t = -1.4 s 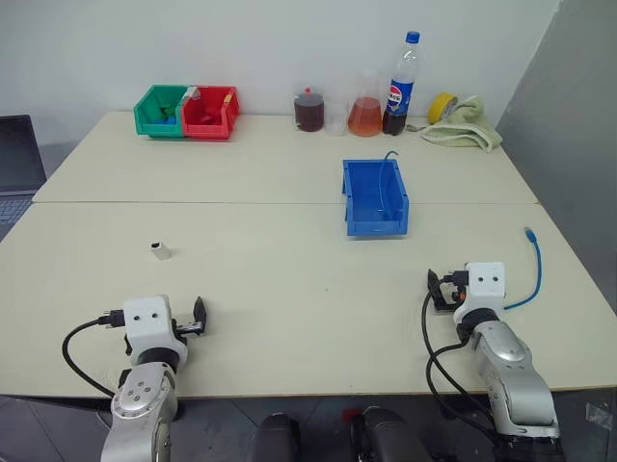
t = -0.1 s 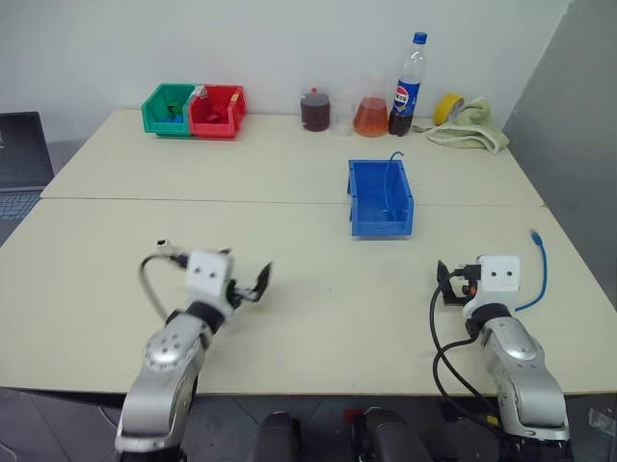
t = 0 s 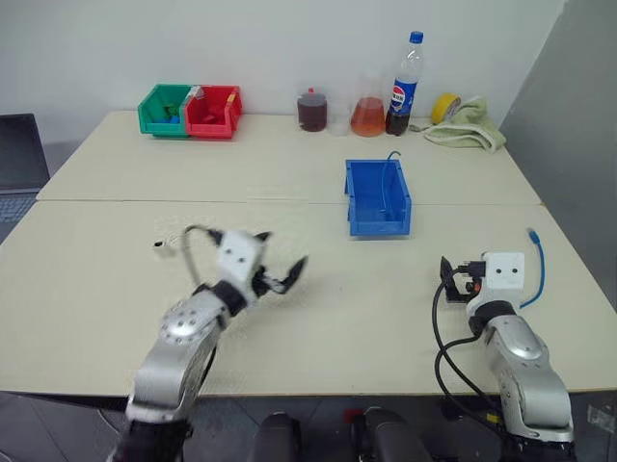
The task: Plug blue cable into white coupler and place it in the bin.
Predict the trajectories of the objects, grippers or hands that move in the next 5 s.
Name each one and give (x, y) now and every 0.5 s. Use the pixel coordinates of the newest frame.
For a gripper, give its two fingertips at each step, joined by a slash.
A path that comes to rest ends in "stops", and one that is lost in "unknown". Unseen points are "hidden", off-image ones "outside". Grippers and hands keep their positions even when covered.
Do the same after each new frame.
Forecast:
blue ethernet cable: (541, 274) (539, 274) (538, 274) (537, 273) (537, 273) (542, 270) (517, 262) (367, 268) (319, 279) (312, 293) (312, 293)
white coupler: (163, 249) (161, 250) (160, 252) (159, 252) (159, 252) (159, 252) (152, 257) (160, 253) (157, 254) stops
left gripper: (272, 233)/(308, 256) (320, 233)/(345, 265) (369, 232)/(382, 274) (388, 233)/(397, 279) (387, 234)/(395, 280) (386, 236)/(394, 281) (323, 249)/(343, 290) (230, 324)/(271, 343) (187, 349)/(238, 354) (188, 352)/(239, 354) (194, 340)/(243, 346)
right gripper: (443, 256)/(493, 257) (473, 251)/(520, 247) (503, 246)/(546, 236) (516, 244)/(557, 235) (523, 252)/(557, 244) (534, 252)/(545, 249) (491, 243)/(495, 239) (340, 255)/(343, 251) (290, 273)/(292, 269) (286, 292)/(287, 283) (292, 300)/(293, 272)

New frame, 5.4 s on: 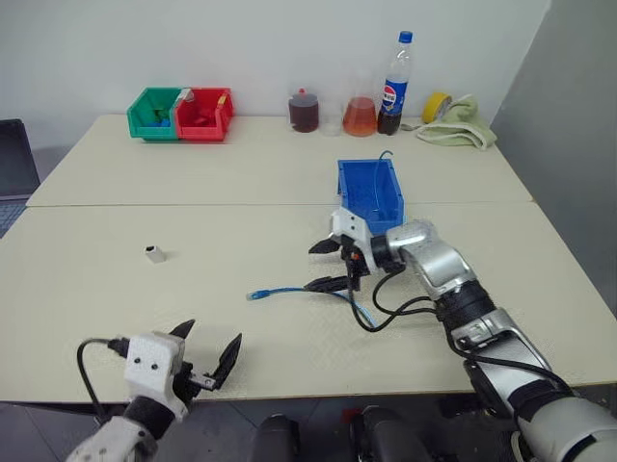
blue ethernet cable: (312, 293) (312, 293) (312, 293) (312, 293) (312, 293) (313, 294) (337, 240) (362, 181) (387, 175) (402, 182) (405, 178)
left gripper: (195, 320)/(241, 333) (216, 285)/(240, 316) (244, 278)/(252, 314) (254, 284)/(254, 322) (253, 289)/(252, 314) (251, 295)/(251, 305) (278, 267)/(279, 272) (306, 240)/(308, 244) (324, 246)/(326, 249) (333, 253)/(335, 256) (335, 253)/(337, 257)
right gripper: (303, 288)/(308, 251) (327, 302)/(325, 263) (338, 307)/(340, 266) (339, 305)/(346, 265) (341, 302)/(350, 263) (342, 301)/(351, 262) (345, 292)/(354, 255) (349, 263)/(358, 242) (354, 236)/(359, 228) (351, 234)/(355, 230) (346, 236)/(350, 233)

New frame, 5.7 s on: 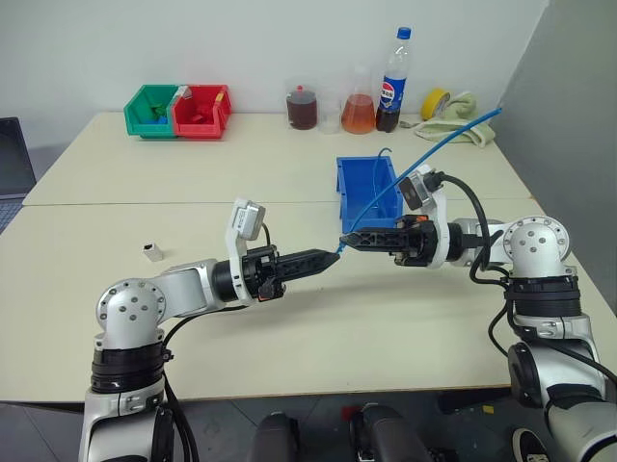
blue ethernet cable: (410, 171) (410, 172) (411, 174) (405, 178) (400, 179) (399, 178) (399, 176) (399, 176) (399, 176) (400, 175) (405, 173)
white coupler: (153, 252) (153, 252) (150, 253) (154, 252) (156, 251) (154, 252) (150, 253) (150, 253) (150, 253) (150, 252) (216, 240)
left gripper: (338, 253)/(340, 257) (338, 251)/(340, 255) (304, 254)/(308, 258) (168, 287)/(215, 283) (104, 284)/(156, 281) (114, 267)/(163, 264) (124, 258)/(171, 255) (128, 257)/(167, 254) (133, 256)/(162, 253) (139, 254)/(159, 251) (210, 235)/(224, 241)

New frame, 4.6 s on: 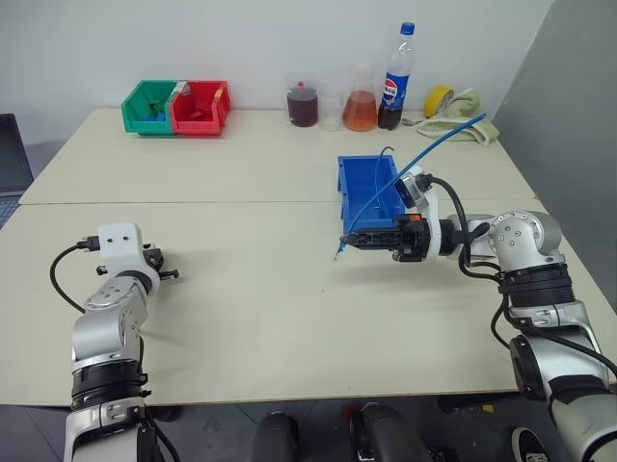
blue ethernet cable: (400, 175) (407, 172) (415, 173) (419, 180) (407, 227) (391, 245) (379, 255) (373, 262) (373, 266) (372, 275) (371, 276)
white coupler: (149, 251) (232, 238) (315, 290) (330, 295) (325, 296) (322, 300) stops
left gripper: (141, 253)/(158, 250) (228, 231)/(241, 239) (317, 283)/(322, 299) (332, 289)/(336, 305) (328, 290)/(332, 305) (324, 294)/(327, 310) stops
right gripper: (340, 240)/(343, 237) (345, 239)/(348, 236) (351, 241)/(354, 238) (351, 242)/(354, 239) (331, 272)/(333, 265) (322, 282)/(324, 275) (319, 290)/(320, 283) (317, 294)/(318, 287) (318, 295)/(319, 288) stops

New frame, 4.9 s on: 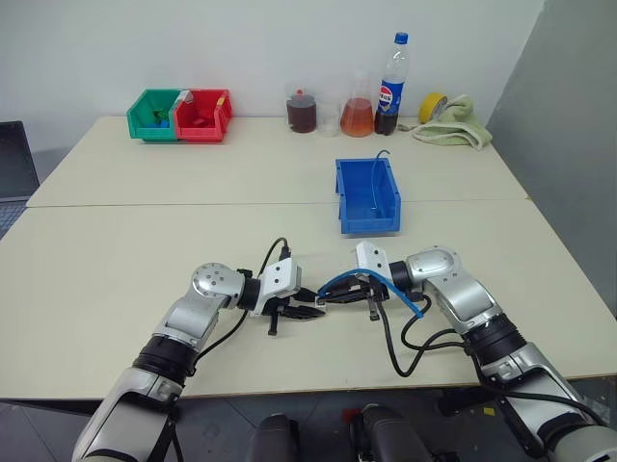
blue ethernet cable: (371, 275) (370, 279) (370, 282) (368, 281) (368, 279) (378, 228) (387, 177) (393, 130) (386, 149) (372, 175) (323, 193)
white coupler: (320, 304) (320, 305) (320, 307) (320, 307) (320, 308) (332, 273) (345, 238) (357, 200) (375, 200) (368, 214) (372, 214)
left gripper: (322, 297)/(325, 313) (322, 297)/(325, 314) (322, 298)/(325, 315) (322, 298)/(325, 315) (325, 294)/(326, 323) (316, 278)/(326, 309) (306, 262)/(326, 295) (306, 251)/(332, 285) (316, 251)/(344, 283) stops
right gripper: (317, 298)/(318, 292) (317, 299)/(318, 293) (317, 300)/(318, 294) (317, 300)/(318, 294) (317, 301)/(318, 295) (332, 261)/(333, 256) (346, 221)/(349, 217) (360, 180)/(363, 177) (375, 183)/(379, 179) (366, 193)/(369, 189) (362, 190)/(388, 176)

